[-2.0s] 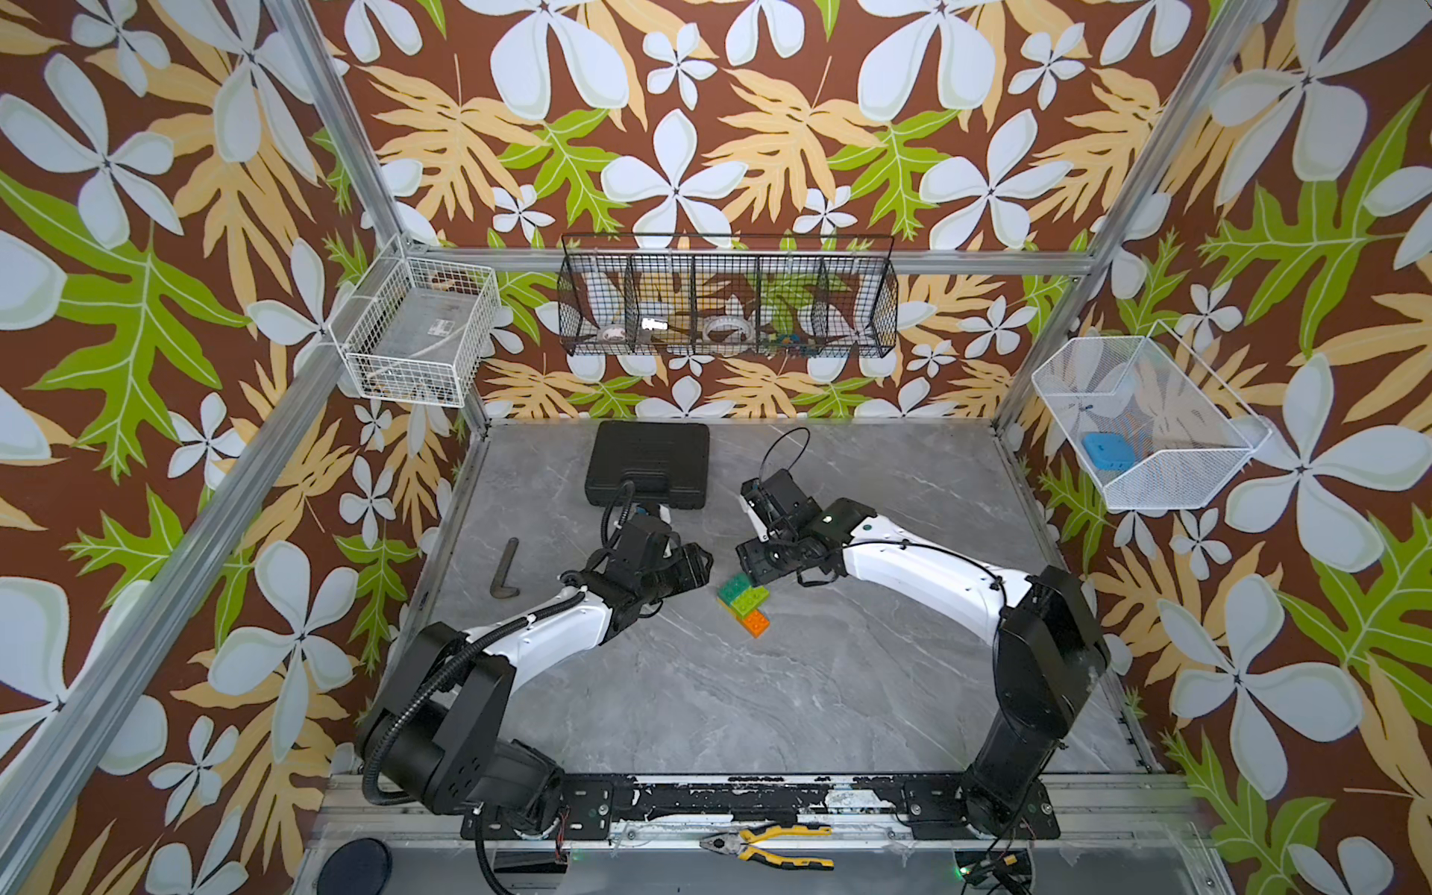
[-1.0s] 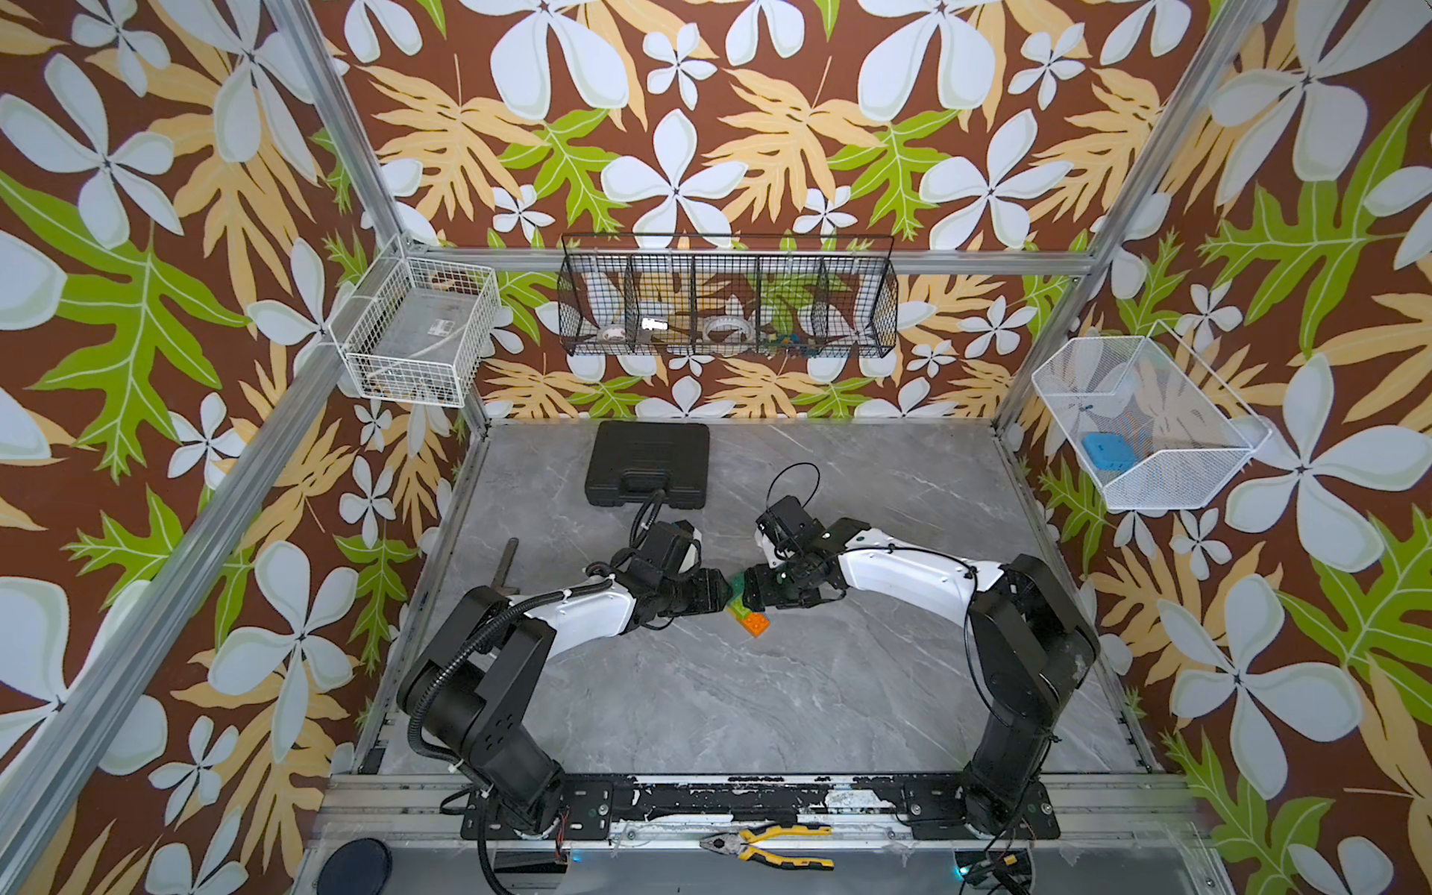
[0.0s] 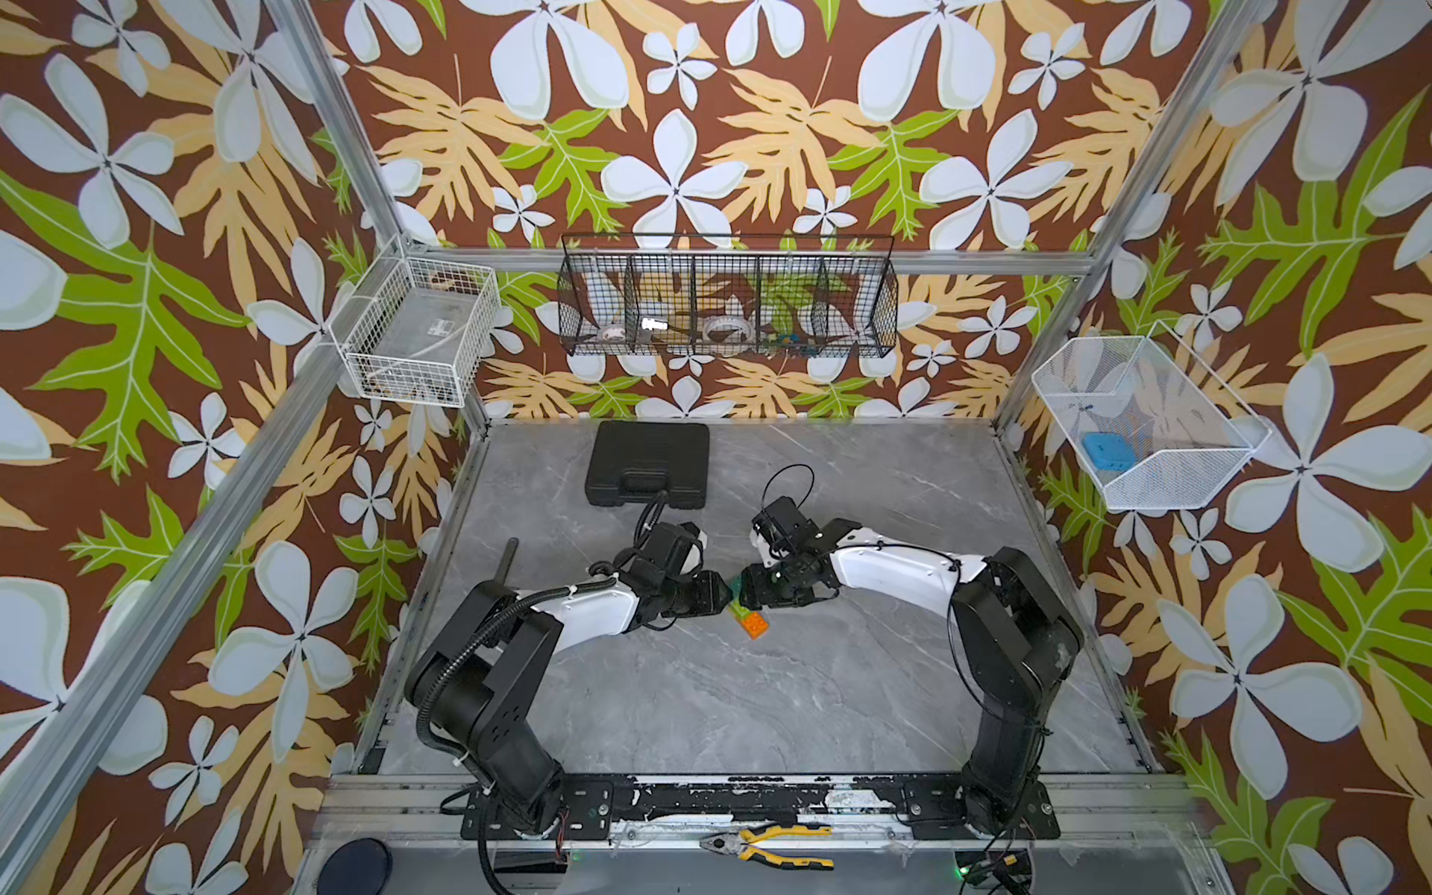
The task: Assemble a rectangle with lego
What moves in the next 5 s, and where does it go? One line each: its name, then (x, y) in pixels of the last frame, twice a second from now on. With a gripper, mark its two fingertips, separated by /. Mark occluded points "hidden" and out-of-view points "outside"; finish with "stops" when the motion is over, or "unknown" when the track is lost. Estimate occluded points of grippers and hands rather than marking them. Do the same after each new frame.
red lego brick: hidden hidden (609, 620) (609, 620) (609, 620) (609, 620) (610, 620) (679, 656) (694, 666) hidden hidden
robot's left gripper: (711, 601)/(731, 599) (715, 606)/(732, 604) (712, 602)/(734, 600) (701, 602)/(731, 600) (696, 584)/(728, 579) (542, 577)/(573, 553) (513, 582)/(541, 553) (527, 591)/(553, 563) (588, 601)/(617, 580) stops
robot's right gripper: (743, 605)/(771, 602) (744, 609)/(769, 608) (742, 603)/(772, 601) (748, 593)/(782, 589) (755, 569)/(789, 562) (622, 595)/(653, 576) (578, 607)/(603, 591) (645, 665)/(660, 645) (690, 660)/(722, 632) (686, 674)/(722, 649) (682, 674)/(715, 650)

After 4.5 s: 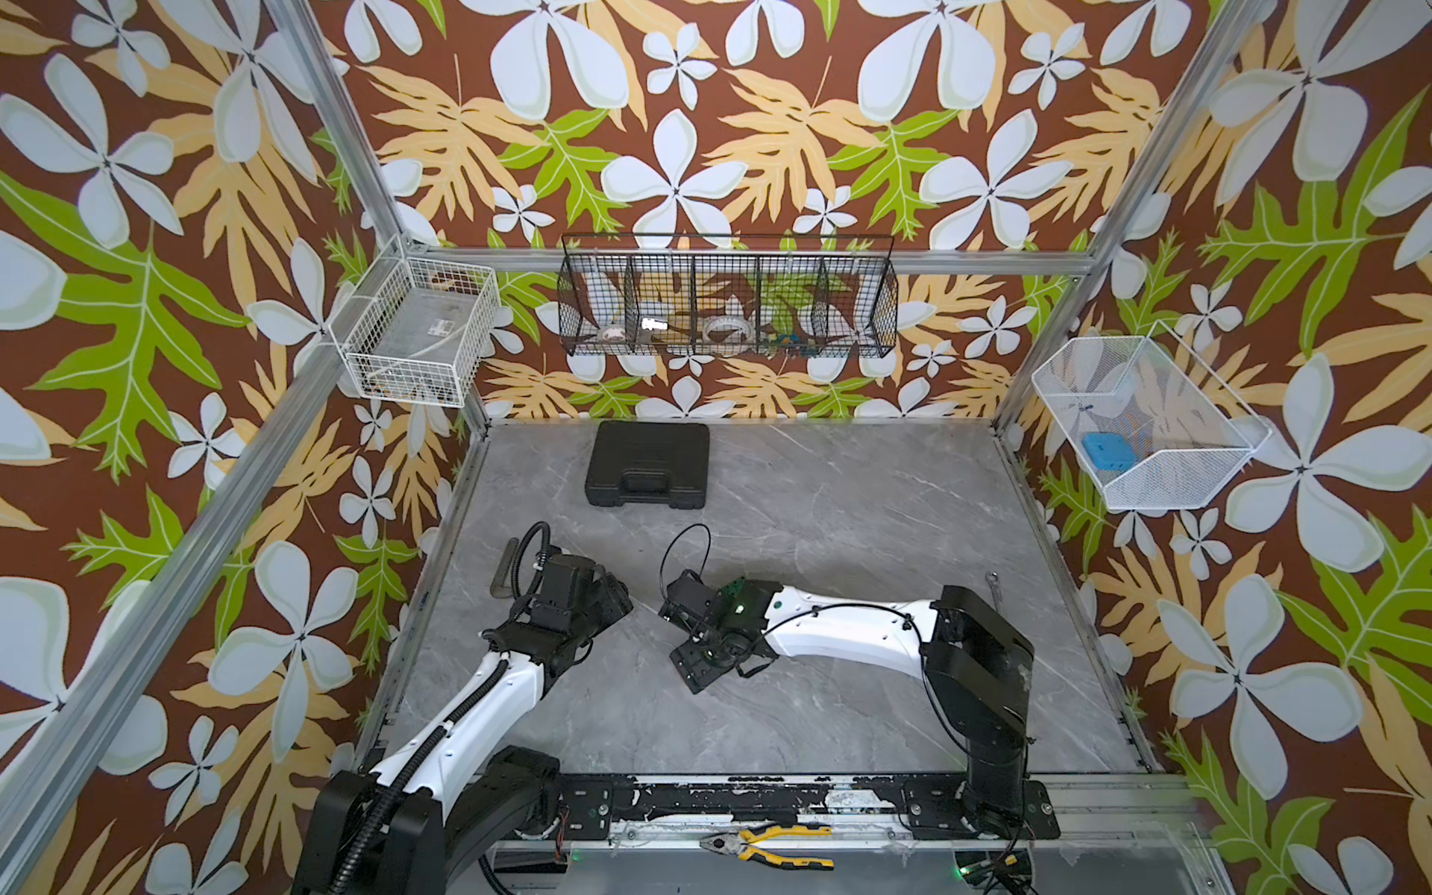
robot's left gripper: (593, 611)/(625, 588) (589, 609)/(623, 586) (589, 607)/(622, 584) (579, 594)/(617, 570) (561, 589)/(607, 560) (566, 582)/(604, 561) (650, 585)/(688, 576) (694, 630)/(731, 626) (681, 629)/(712, 622) stops
robot's right gripper: (686, 674)/(722, 649) (682, 674)/(715, 650) (685, 674)/(715, 652) (687, 673)/(716, 652) (685, 668)/(709, 649) (677, 646)/(700, 630) (765, 612)/(790, 604) (768, 629)/(791, 618) (750, 631)/(772, 616) stops

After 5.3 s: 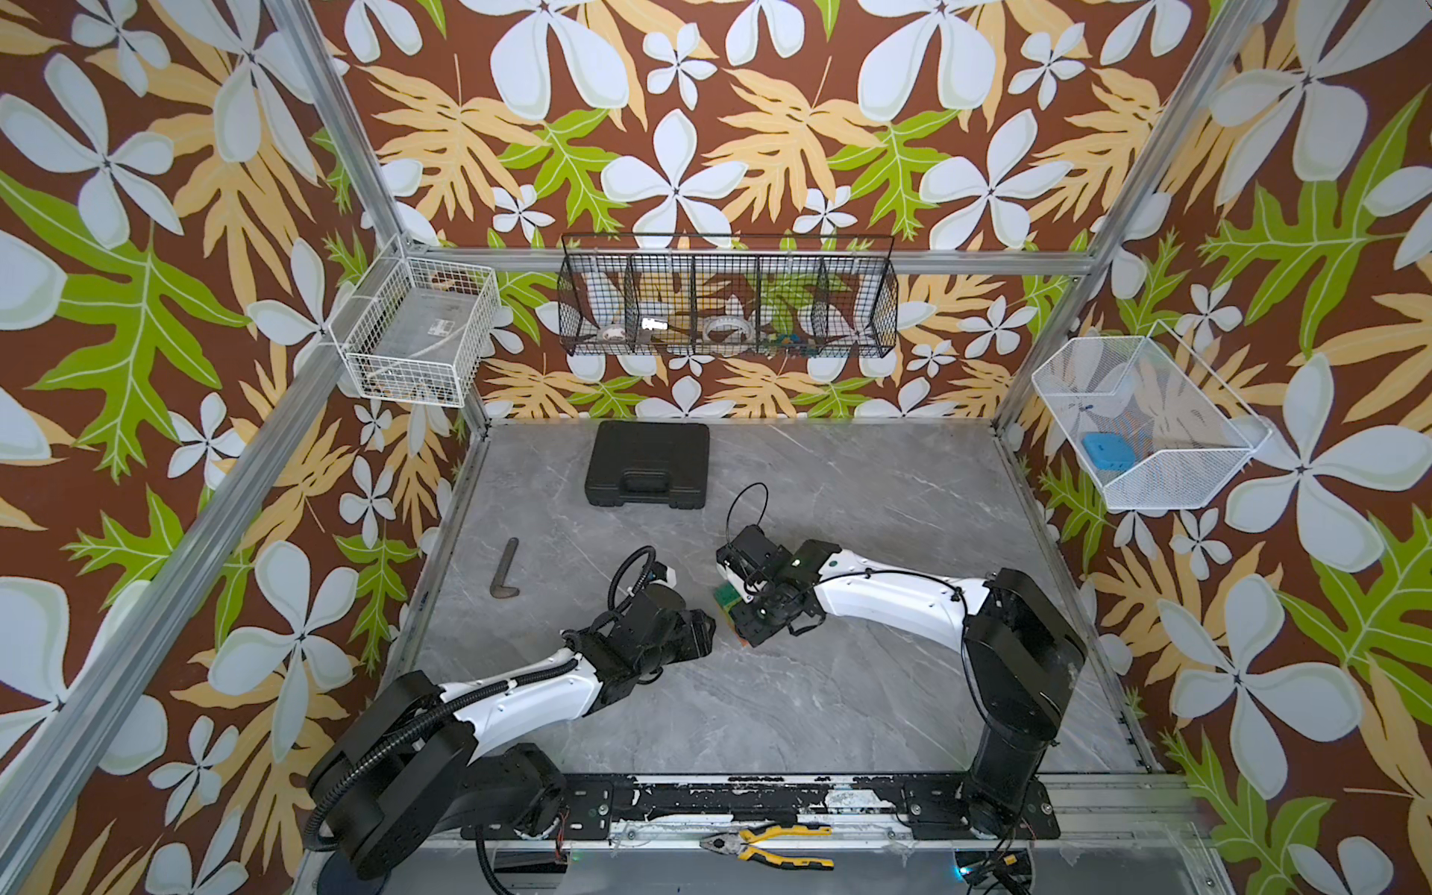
robot's left gripper: (682, 631)/(713, 624) (682, 632)/(713, 625) (682, 634)/(713, 627) (682, 634)/(713, 628) (681, 635)/(712, 629) (681, 635)/(712, 629) (682, 631)/(713, 625) (681, 631)/(712, 625) (680, 632)/(711, 626) (680, 626)/(711, 620) (689, 596)/(724, 591)

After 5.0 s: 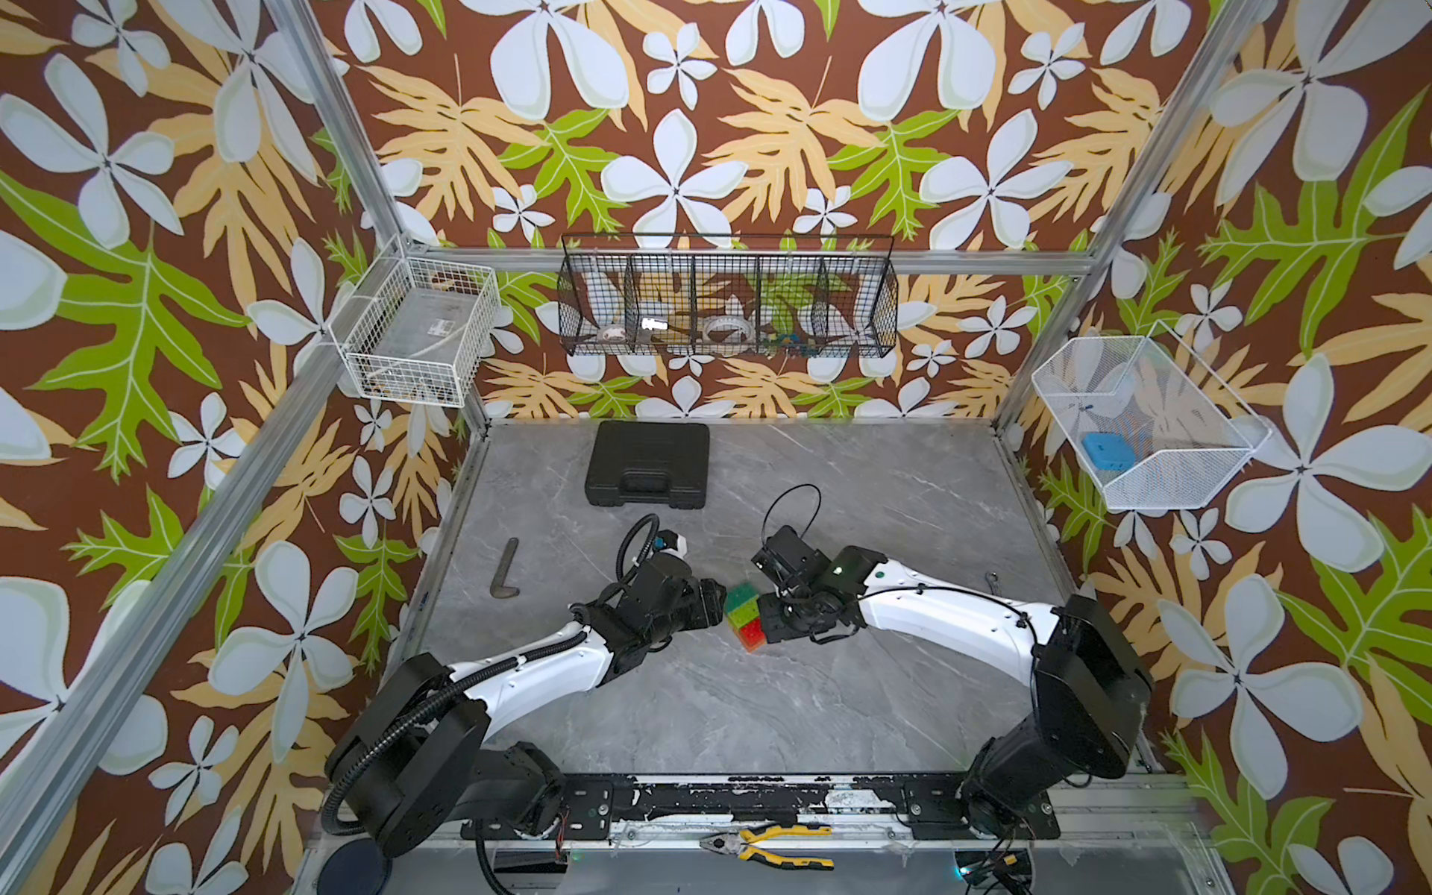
dark green lego brick: (738, 595) (737, 597) (737, 599) (729, 593) (714, 587) (706, 588) stops
lime green lego brick: (747, 611) (746, 611) (745, 611) (741, 602) (730, 591) (725, 588) stops
orange lego brick: (747, 631) (747, 632) (747, 633) (745, 622) (738, 607) (734, 604) stops
red lego brick: (759, 629) (758, 630) (757, 631) (754, 616) (748, 594) (743, 588) (741, 588) stops
robot's left gripper: (689, 596)/(724, 591) (707, 583)/(742, 576) (716, 585)/(749, 579) (707, 609)/(738, 601) (674, 594)/(708, 583) (678, 598)/(708, 588) (685, 595)/(710, 587) (683, 595)/(708, 588) (633, 564)/(677, 553) (524, 547)/(584, 520) (506, 563)/(563, 540)
robot's right gripper: (762, 627)/(789, 622) (760, 651)/(789, 656) (738, 640)/(765, 650) (742, 612)/(768, 622) (727, 581)/(753, 586) (740, 592)/(765, 596) (737, 593)/(755, 596) (725, 590)/(742, 593) (784, 542)/(810, 547) (961, 512)/(1010, 527) (940, 553)/(991, 566)

